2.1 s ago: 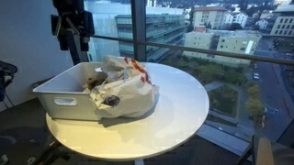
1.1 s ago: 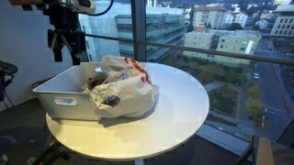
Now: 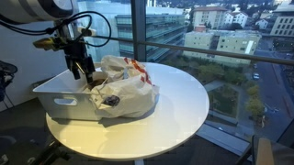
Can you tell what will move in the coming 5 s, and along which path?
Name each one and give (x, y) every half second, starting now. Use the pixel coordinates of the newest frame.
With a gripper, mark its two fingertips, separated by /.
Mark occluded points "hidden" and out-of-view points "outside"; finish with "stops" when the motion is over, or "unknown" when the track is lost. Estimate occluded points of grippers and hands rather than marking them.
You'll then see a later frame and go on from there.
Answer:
white plastic bin: (73, 92) (74, 93) (75, 94) (75, 94) (75, 93) (73, 92) (73, 89) (73, 85) (73, 82) stops
gripper: (91, 82)/(79, 80) (96, 89)/(84, 86) (104, 86)/(91, 85) (110, 83)/(96, 83) (110, 89)/(100, 89) (105, 90)/(102, 90) (95, 88)/(93, 88) (87, 86)/(86, 85) (84, 85)/(82, 85) (86, 83)/(77, 81) (89, 71)/(78, 69)

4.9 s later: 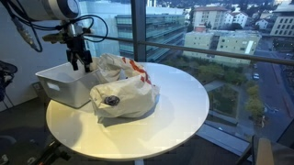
white and red plastic bag: (124, 88) (124, 88) (124, 88) (124, 89) (123, 89) (123, 90) (125, 91) (129, 91) stops
purple patterned cloth: (116, 97) (116, 97) (116, 97) (116, 97) (117, 98) (117, 99) (120, 99) (123, 99) (125, 98) (122, 92) (116, 75)
gripper: (88, 72)/(77, 71) (97, 66)/(86, 65) (105, 79)/(95, 82) (117, 78)/(108, 84) (121, 80)/(113, 86) (120, 80)/(113, 85) (118, 95)/(110, 98) (124, 97)/(116, 100) (124, 99)/(120, 100) (120, 94)/(120, 95) (114, 62)/(114, 62)

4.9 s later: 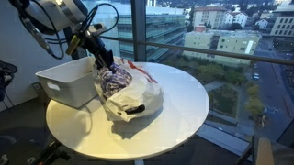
white and red plastic bag: (130, 92) (130, 89) (129, 87) (128, 86) (128, 86) (128, 86) (128, 86) (128, 86) (128, 86) (129, 87) (130, 88)
purple patterned cloth: (116, 84) (117, 49) (114, 21) (93, 22) (87, 46) (84, 63) (81, 74) stops
gripper: (115, 74)/(114, 74) (117, 21)/(116, 22) outside outside (83, 20)/(82, 21) (79, 47)/(77, 48) (82, 47)/(74, 49) (103, 35)/(88, 39) (97, 49)/(81, 55) (99, 88)/(86, 87) (117, 98)/(108, 94)

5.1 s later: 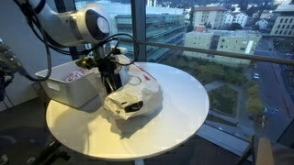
white and red plastic bag: (130, 88) (133, 90) (135, 91) (135, 91) (134, 91) (132, 90) (125, 82) (119, 79) (114, 79) (109, 79) (108, 80)
red plush toy with tag: hidden hidden (139, 100) (139, 99) (140, 99) (127, 74) (105, 42) (94, 31) (87, 29) (80, 27) (81, 37)
gripper: (119, 98)/(110, 94) (132, 102)/(123, 98) (144, 101)/(135, 97) (146, 103)/(138, 100) (142, 99)/(139, 99) (125, 76)/(124, 76) (103, 37)/(102, 37) (83, 28)/(81, 28) (79, 33)/(77, 33) (77, 20)/(75, 21) (83, 18)/(81, 18)

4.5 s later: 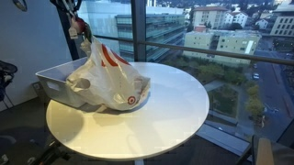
red plush toy with tag: (80, 26) (81, 36) (82, 46) (83, 53) hidden hidden hidden hidden hidden hidden hidden
gripper: (77, 21)/(75, 21) (82, 18)/(81, 18) (82, 32)/(80, 32) (81, 48)/(75, 47) (83, 48)/(68, 46) (76, 35)/(57, 33) (85, 47)/(69, 49) (89, 59)/(76, 63) (91, 62)/(81, 66) (93, 70)/(84, 71) (94, 70)/(87, 70)

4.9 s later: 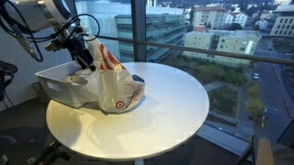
white and red plastic bag: (106, 81) (108, 82) (110, 84) (112, 86) (117, 88) (122, 89) (122, 89) (119, 86) (116, 87) (114, 88) (114, 89)
gripper: (94, 70)/(86, 70) (96, 73)/(89, 73) (98, 77)/(96, 78) (104, 90)/(104, 90) (115, 97)/(114, 98) (135, 93)/(135, 93) (141, 88)/(139, 93) (129, 59)/(125, 69) (110, 67)/(103, 70) (101, 76)/(93, 75) (97, 89)/(89, 88)

